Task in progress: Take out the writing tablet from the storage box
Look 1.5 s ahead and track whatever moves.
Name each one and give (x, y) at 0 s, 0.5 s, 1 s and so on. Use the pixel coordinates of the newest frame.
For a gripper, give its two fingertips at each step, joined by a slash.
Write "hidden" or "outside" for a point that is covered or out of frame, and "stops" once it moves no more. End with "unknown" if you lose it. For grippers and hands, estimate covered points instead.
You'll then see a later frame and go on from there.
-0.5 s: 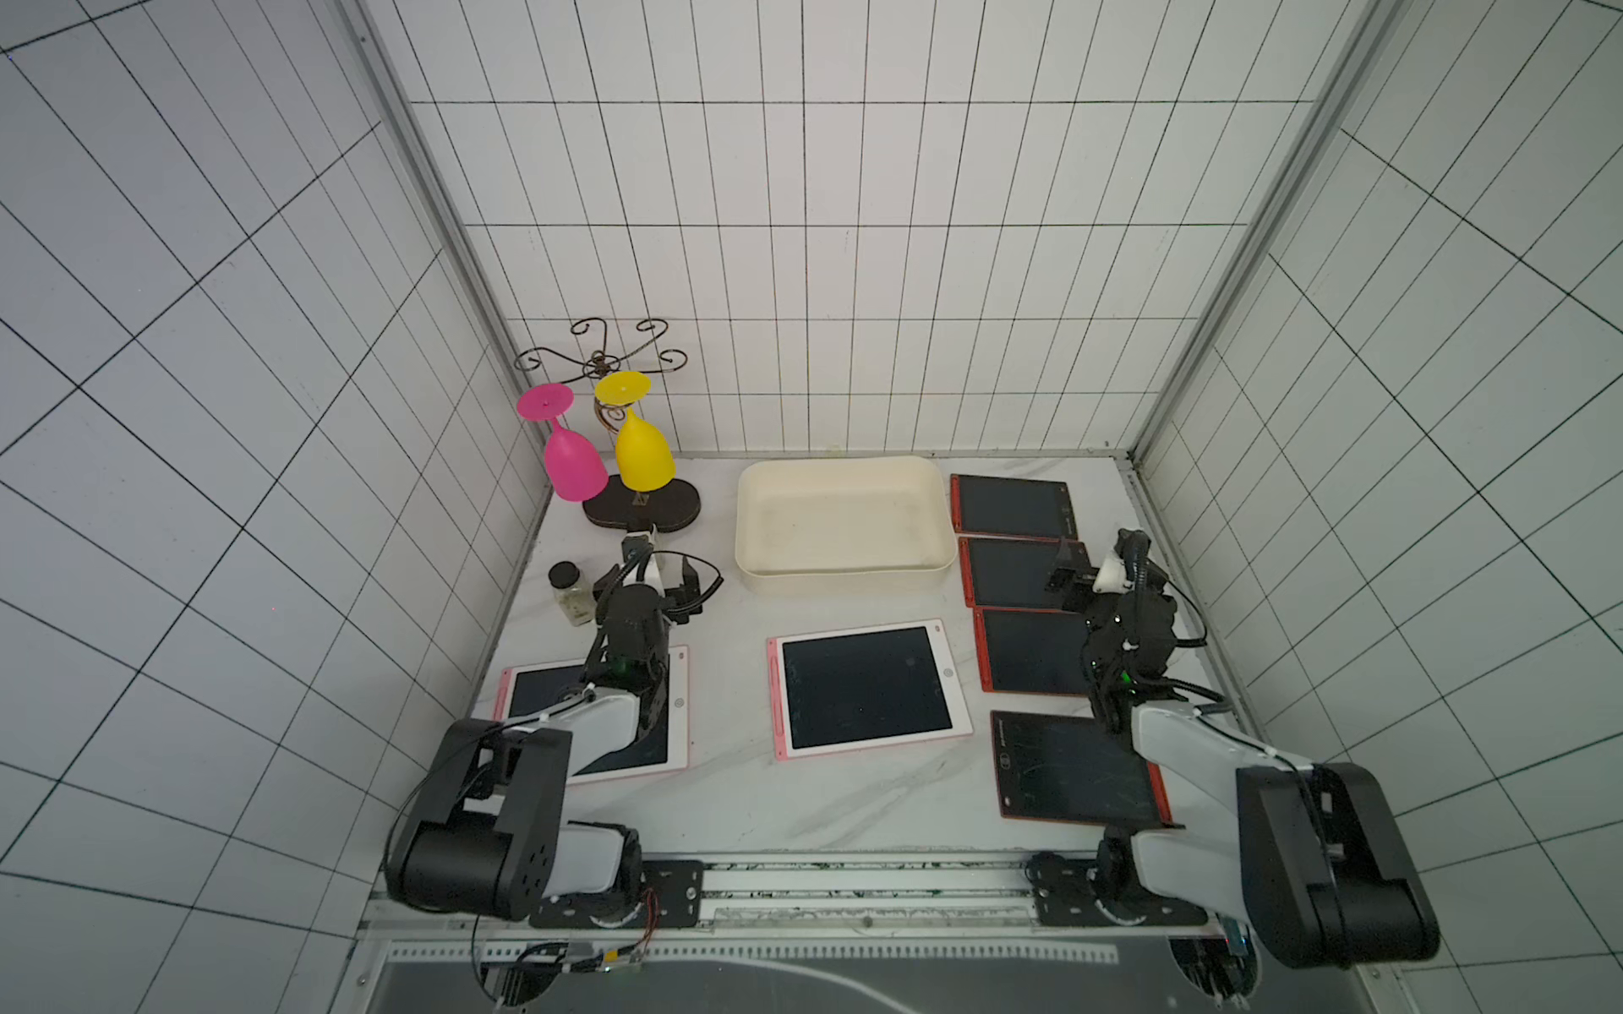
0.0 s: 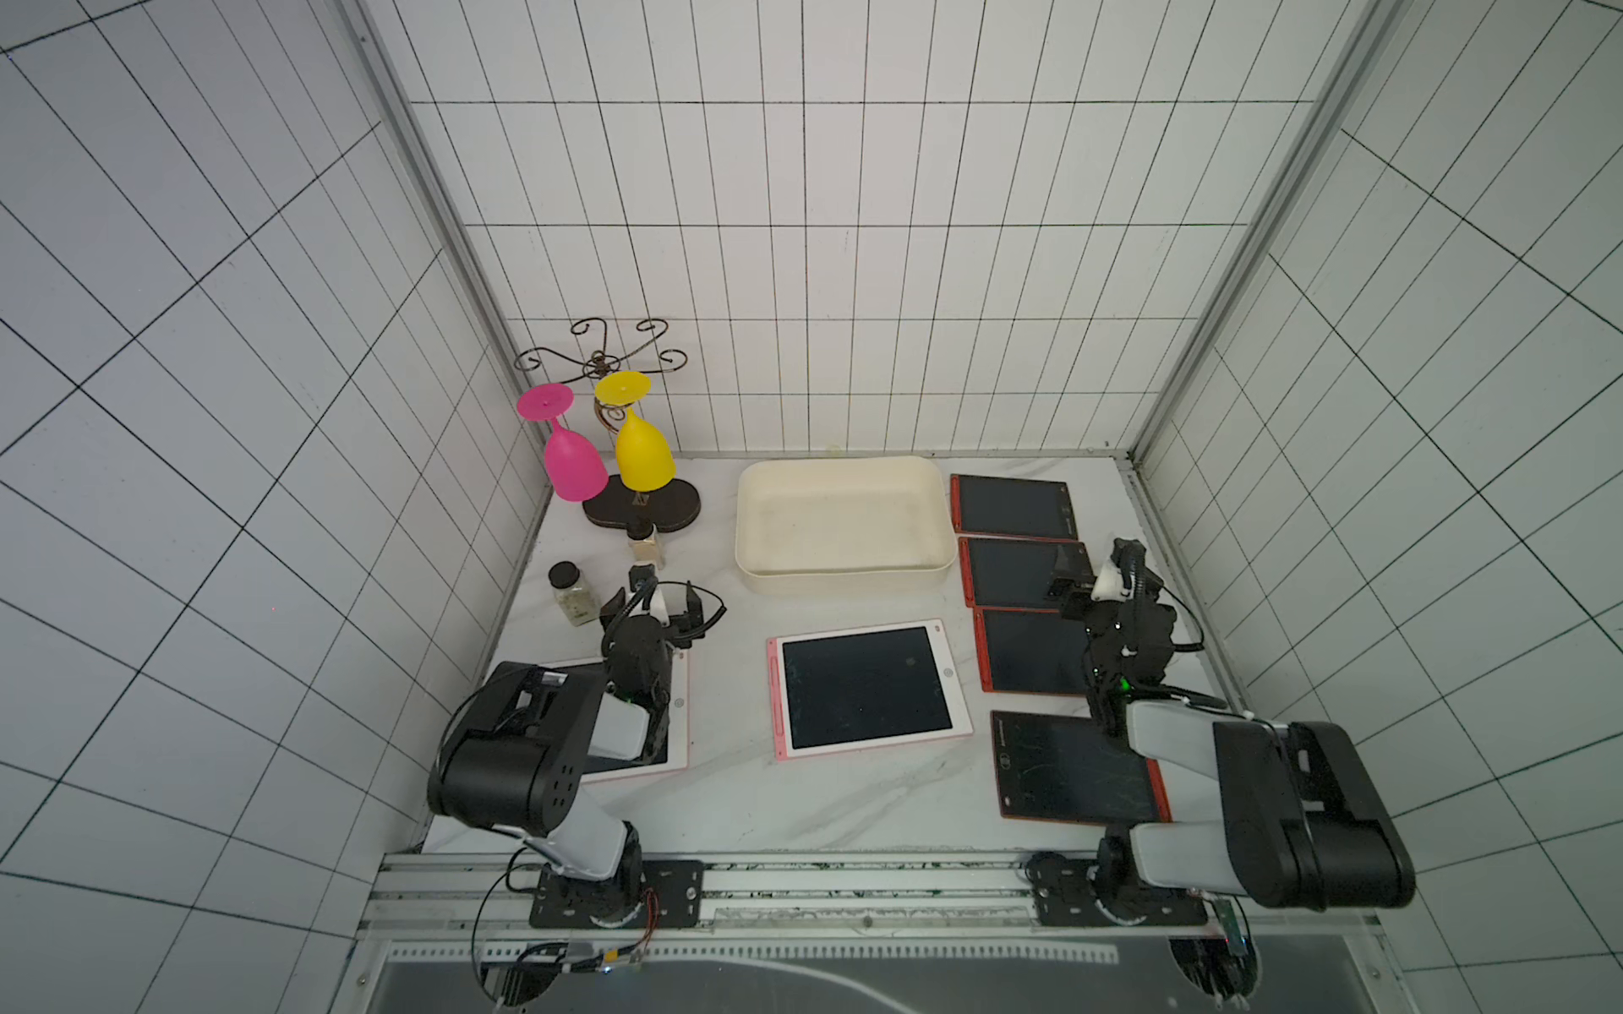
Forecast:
robot's right gripper: (1061, 549)/(1128, 556) (1069, 552)/(1136, 561) (1044, 584)/(1107, 588) (1044, 586)/(1106, 589)

